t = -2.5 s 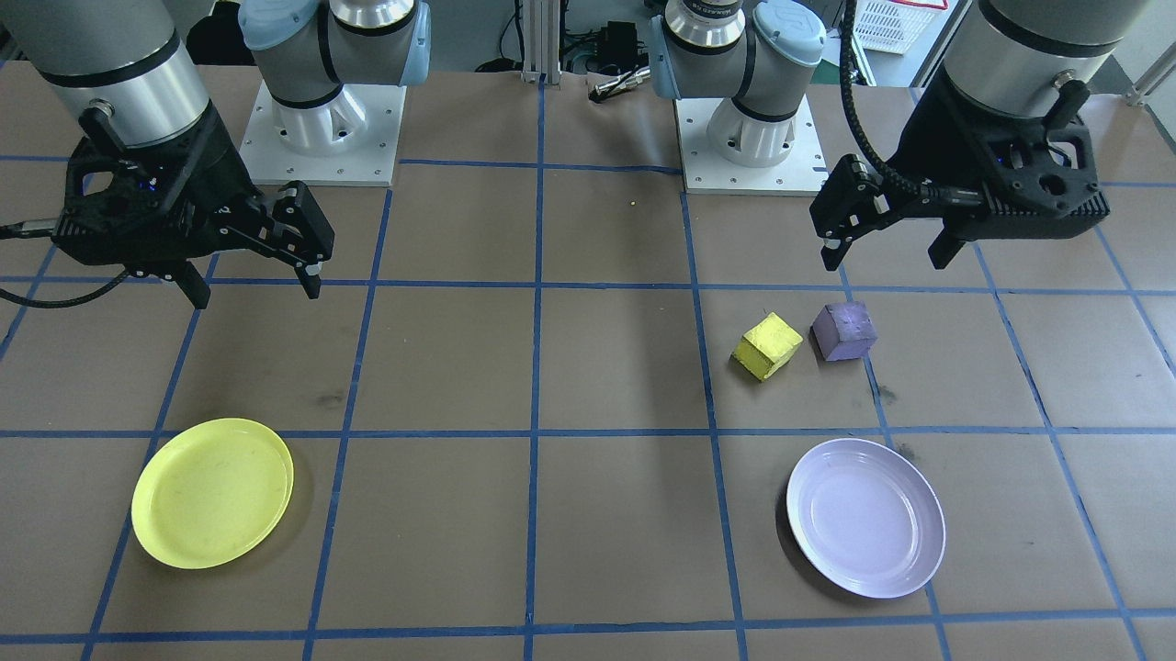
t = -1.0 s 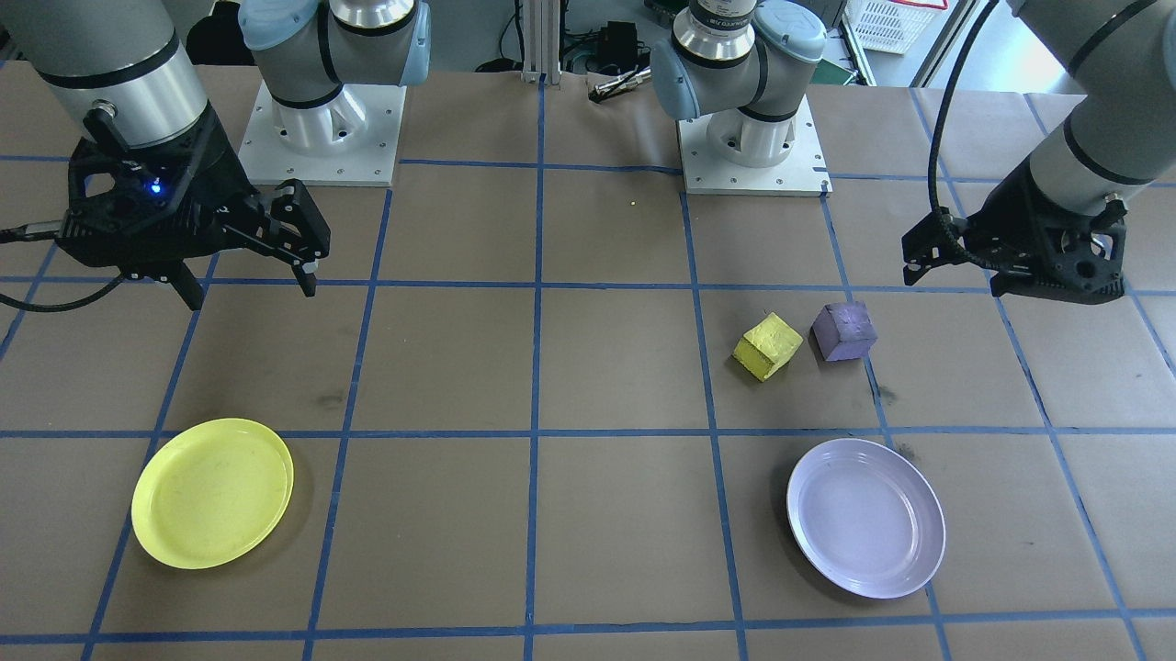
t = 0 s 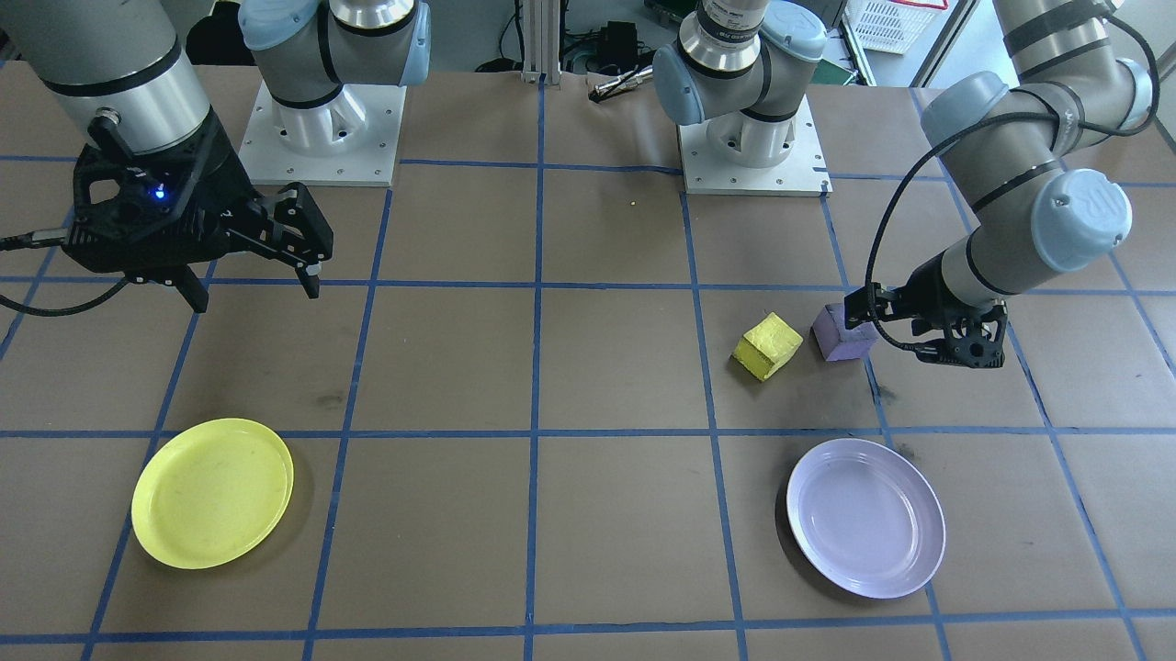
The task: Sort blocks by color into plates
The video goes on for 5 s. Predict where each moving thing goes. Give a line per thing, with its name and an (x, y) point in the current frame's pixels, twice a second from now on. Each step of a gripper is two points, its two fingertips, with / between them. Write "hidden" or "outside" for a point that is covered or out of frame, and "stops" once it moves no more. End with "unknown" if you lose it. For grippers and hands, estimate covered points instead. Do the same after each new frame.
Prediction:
purple block: (843, 332) (843, 332) (843, 332) (845, 330) (849, 327) (853, 323) (860, 355) (871, 419) (882, 480) (878, 486) (875, 493)
robot's left gripper: (914, 329)/(852, 323) (904, 342)/(846, 337) (883, 335)/(828, 330) (871, 337)/(827, 334) (849, 336)/(849, 336) (847, 327)/(847, 327) (901, 339)/(901, 339) (913, 428)/(913, 428) (889, 488)/(886, 488) (918, 495)/(851, 489) (933, 485)/(862, 479)

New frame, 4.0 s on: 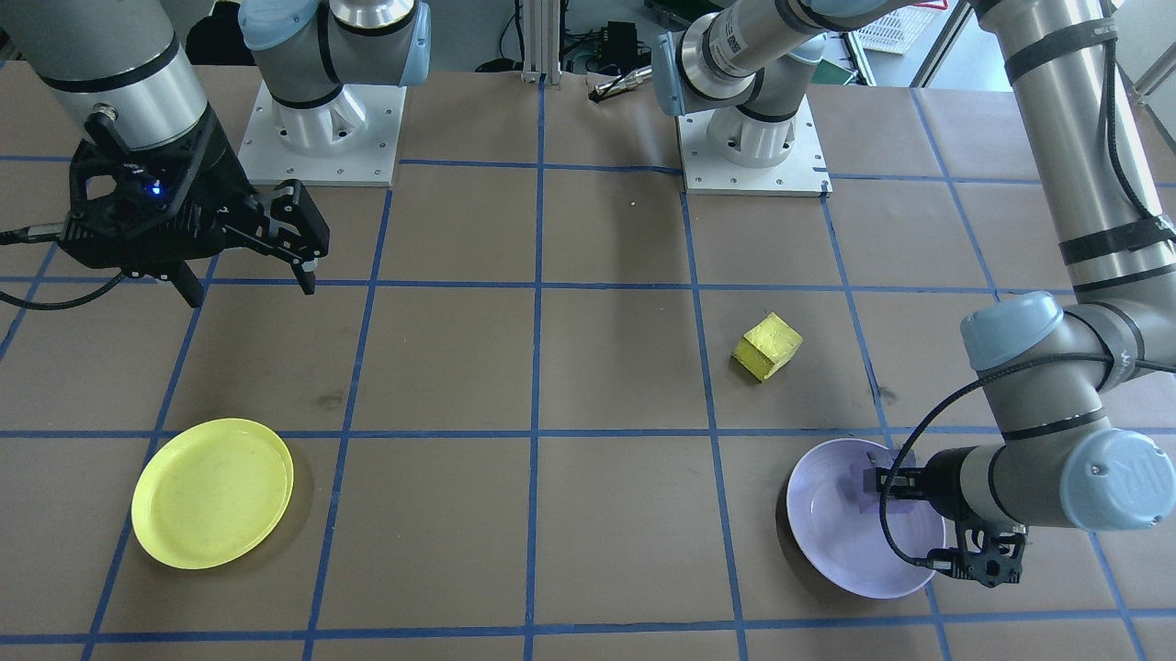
yellow block: (768, 345) (768, 345) (768, 345) (768, 345) (768, 345) (768, 345) (768, 345) (767, 345) (766, 345) (765, 345) (733, 347)
robot's left gripper: (889, 487)/(887, 487) (918, 495)/(852, 489) (932, 486)/(862, 480) (907, 451)/(836, 453) (860, 357)/(801, 380) (829, 340)/(777, 364) (812, 338)/(763, 364) (804, 338)/(756, 363) (781, 340)/(757, 351) (769, 345)/(768, 345) (738, 345)/(738, 345)

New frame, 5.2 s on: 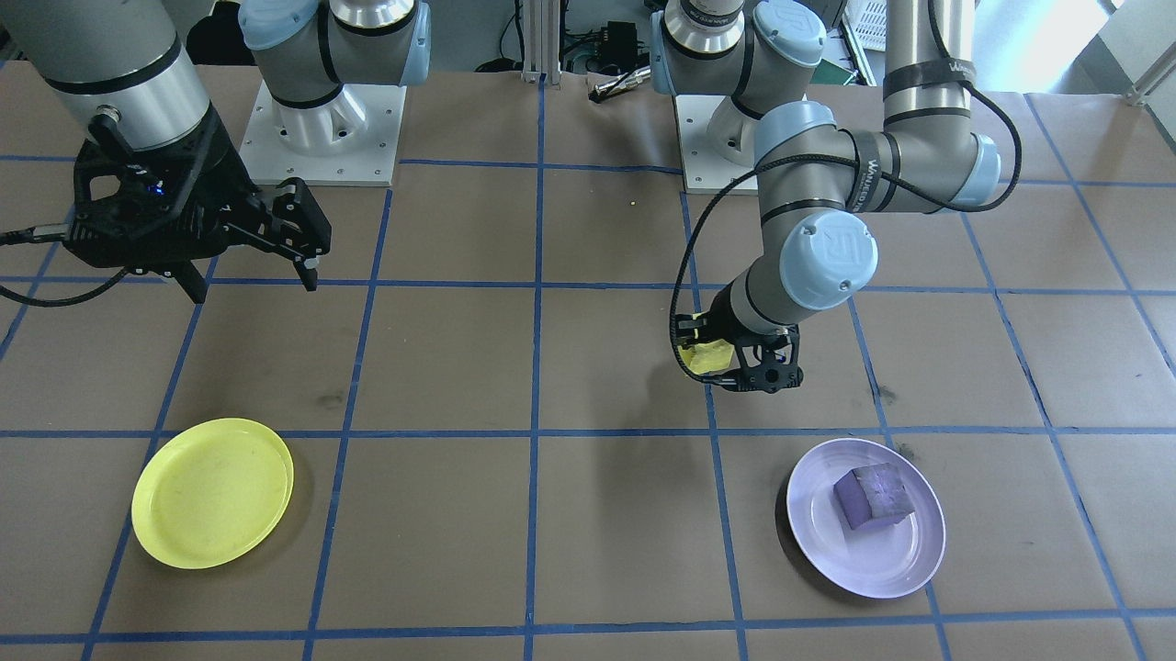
yellow block: (709, 349) (635, 350) (560, 351) (487, 353) (484, 356) stops
robot's left gripper: (704, 344)/(704, 344) (599, 326)/(599, 326) (524, 345)/(524, 345) (508, 351)/(479, 343) (508, 363)/(444, 346) (507, 365)/(440, 347) (601, 377)/(527, 361) (753, 272)/(665, 261) (808, 182)/(715, 174) (831, 182)/(733, 171) (849, 192)/(743, 180)
robot's right gripper: (310, 283)/(207, 295) (308, 285)/(205, 297) (293, 287)/(188, 301) (268, 289)/(163, 303) (261, 290)/(156, 302) (253, 299)/(148, 309) (271, 308)/(175, 307) (325, 303)/(239, 296) (423, 300)/(342, 298) (491, 324)/(418, 324) (503, 354)/(434, 352)

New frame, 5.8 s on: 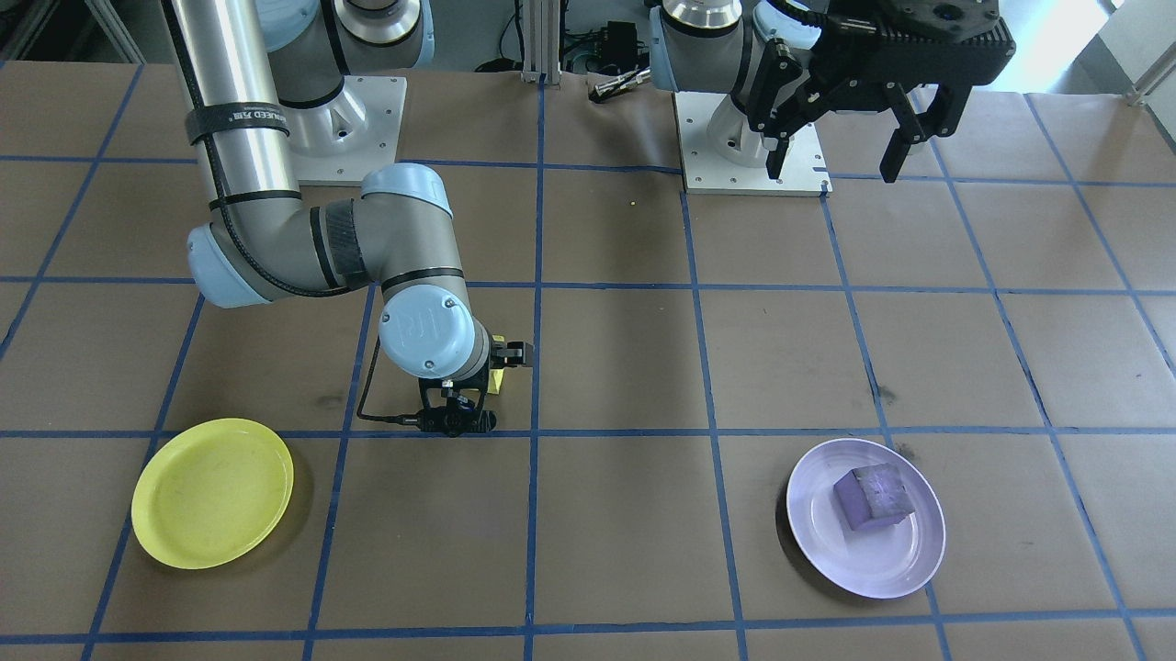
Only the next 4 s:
yellow block: (478, 362) (436, 383) (393, 405) (302, 448) (203, 495) stops
robot's left gripper: (883, 175)/(776, 173) (913, 191)/(812, 195) (918, 199)/(820, 205) (909, 201)/(812, 209) (910, 198)/(812, 206) (911, 194)/(813, 203) stops
robot's right gripper: (493, 360)/(470, 360) (482, 356)/(482, 356) (445, 370)/(445, 370) (290, 437)/(290, 437) (219, 484)/(218, 484) (251, 463)/(174, 471) (236, 463)/(153, 470) (189, 404)/(91, 402) (269, 284)/(171, 277)

